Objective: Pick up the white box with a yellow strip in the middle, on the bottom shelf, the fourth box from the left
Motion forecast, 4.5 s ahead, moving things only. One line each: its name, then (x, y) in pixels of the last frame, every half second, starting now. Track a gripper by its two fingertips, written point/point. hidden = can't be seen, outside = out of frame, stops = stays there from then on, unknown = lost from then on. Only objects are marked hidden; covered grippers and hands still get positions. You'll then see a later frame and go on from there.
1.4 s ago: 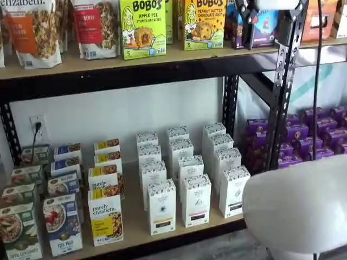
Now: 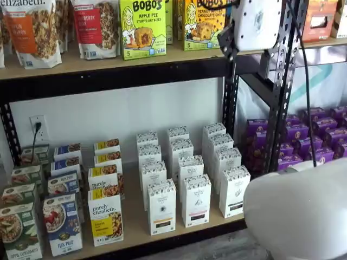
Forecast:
gripper: (230, 78)/(261, 75) (218, 105)/(247, 101) (202, 125)/(230, 122) (190, 136)/(217, 131) (183, 144)/(210, 138) (180, 151)/(205, 145) (178, 160)/(202, 156) (173, 172)/(196, 168) (169, 183)/(191, 179) (166, 189)/(188, 185)

